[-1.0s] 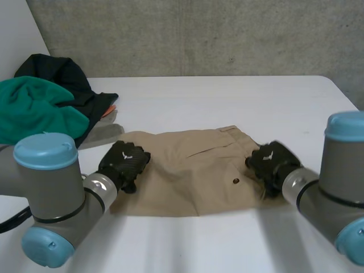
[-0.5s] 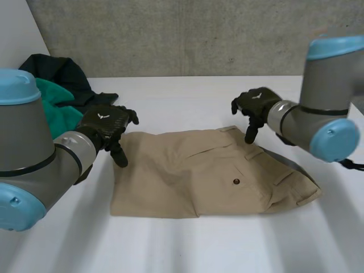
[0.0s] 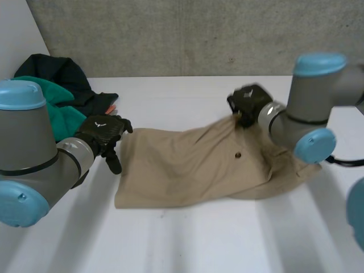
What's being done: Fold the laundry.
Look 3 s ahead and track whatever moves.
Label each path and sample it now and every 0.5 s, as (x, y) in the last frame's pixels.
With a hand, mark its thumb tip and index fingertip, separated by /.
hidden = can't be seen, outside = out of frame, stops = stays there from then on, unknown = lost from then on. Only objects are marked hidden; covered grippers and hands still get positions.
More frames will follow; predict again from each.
khaki shorts: (212, 164) (224, 144) (182, 49) (173, 79) (179, 131) (180, 136) (181, 134)
left robot hand: (117, 172)/(131, 132) (139, 174)/(151, 131) outside (145, 136)/(150, 113) (126, 154)/(137, 123) (118, 180)/(132, 147) (119, 179)/(130, 157)
right robot hand: (241, 125)/(234, 114) (242, 94)/(236, 81) outside (243, 129)/(237, 118) (254, 144)/(245, 118) (257, 153)/(249, 133) (257, 147)/(250, 138)

